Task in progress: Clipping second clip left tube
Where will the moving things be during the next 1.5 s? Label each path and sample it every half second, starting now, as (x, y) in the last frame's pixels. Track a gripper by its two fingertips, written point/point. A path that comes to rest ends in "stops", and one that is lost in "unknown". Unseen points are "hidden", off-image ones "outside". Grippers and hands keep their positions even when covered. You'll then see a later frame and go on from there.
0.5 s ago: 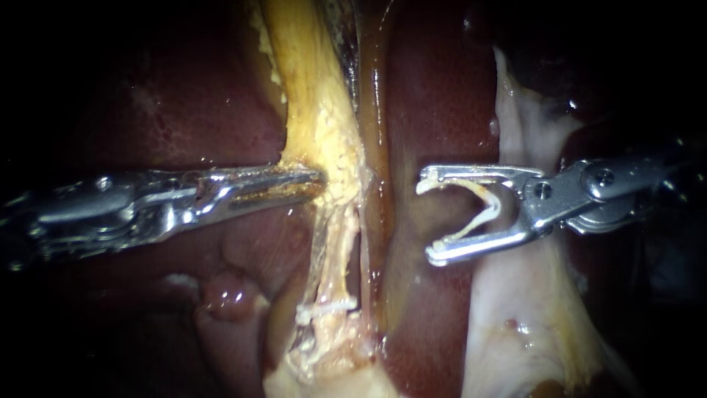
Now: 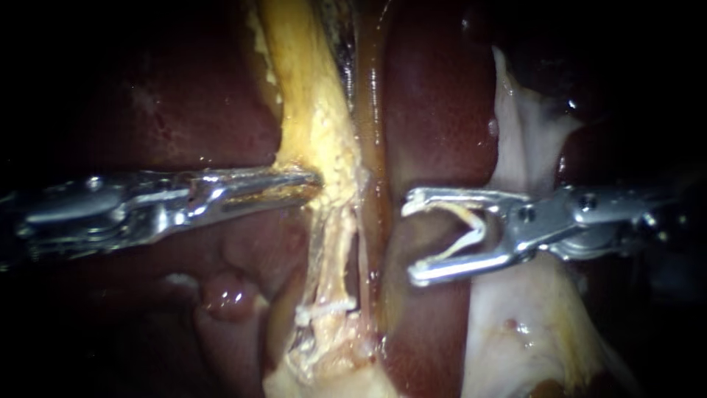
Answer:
white surgical clip: (452, 231) (376, 271) (346, 279) (318, 293)
yellow gallbladder with duct: (314, 130) (276, 126) (271, 129) (270, 129)
left gripper: (320, 177)/(317, 192) (270, 172)/(266, 190) (266, 180)/(262, 197) (267, 180)/(263, 196)
right gripper: (407, 200)/(411, 275) (340, 241)/(341, 307) (323, 253)/(312, 317) (300, 267)/(283, 332)

